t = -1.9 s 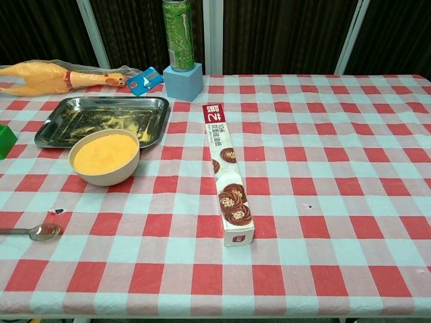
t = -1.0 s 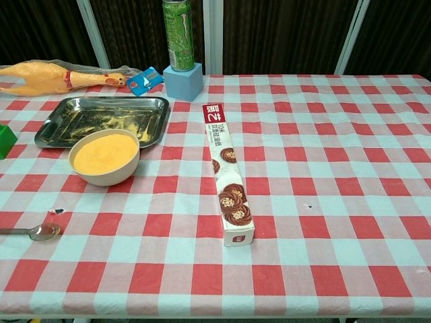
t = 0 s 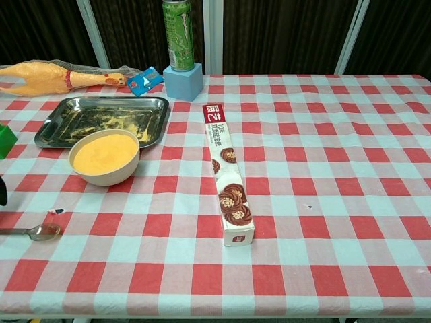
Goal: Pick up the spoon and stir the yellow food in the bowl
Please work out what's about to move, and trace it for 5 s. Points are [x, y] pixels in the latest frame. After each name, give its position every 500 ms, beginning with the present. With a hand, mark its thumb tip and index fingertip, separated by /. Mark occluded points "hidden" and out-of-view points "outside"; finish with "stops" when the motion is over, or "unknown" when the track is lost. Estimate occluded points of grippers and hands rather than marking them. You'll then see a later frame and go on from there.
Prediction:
metal spoon: [26, 232] [26, 232] [26, 232] [22, 229] [26, 159] [76, 139] [79, 147] [82, 148] [82, 147] [79, 145] [70, 136]
left robot hand: [0, 221]/[4, 203] [0, 235]/[5, 218] [0, 238]/[6, 225] [0, 229]/[3, 220] [0, 155]/[5, 146] [54, 135]/[61, 129] [59, 143]/[69, 133] [58, 142]/[69, 131] [62, 146]/[68, 139] [62, 144]/[65, 138] [51, 126]/[56, 120]

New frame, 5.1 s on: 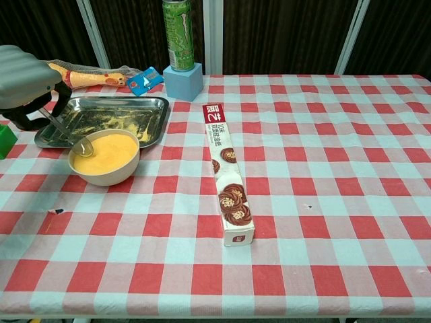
metal spoon: [68, 134] [73, 130] [81, 133] [87, 142] [90, 134] [88, 132] [91, 142] [87, 140] [84, 134] [91, 130] [99, 126]
left robot hand: [48, 122]/[54, 115] [55, 112]/[61, 107] [61, 117]/[68, 111] [66, 132]/[74, 125] [69, 122]/[76, 115] [68, 117]/[74, 110] [73, 132]/[80, 126] [68, 131]/[74, 123] [64, 124]/[70, 118] [71, 117]/[78, 110] [83, 116]/[90, 109]

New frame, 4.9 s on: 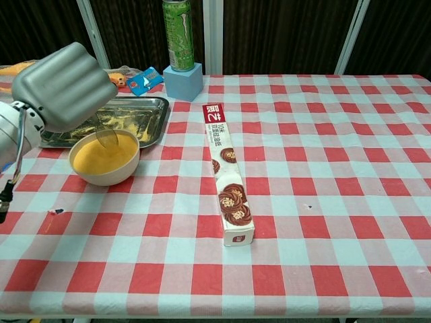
metal spoon: [100, 125] [95, 127] [92, 127] [86, 130] [86, 132] [84, 117] [86, 111] [95, 108] [100, 103] [101, 124] [101, 129]
left robot hand: [84, 115]/[91, 108] [80, 118]/[88, 111] [77, 116]/[85, 110] [72, 119]/[80, 112] [72, 123]/[80, 116] [69, 106]/[77, 100] [71, 100]/[79, 93] [77, 96]/[85, 88] [81, 93]/[87, 85] [75, 99]/[80, 91] [58, 90]/[48, 85]

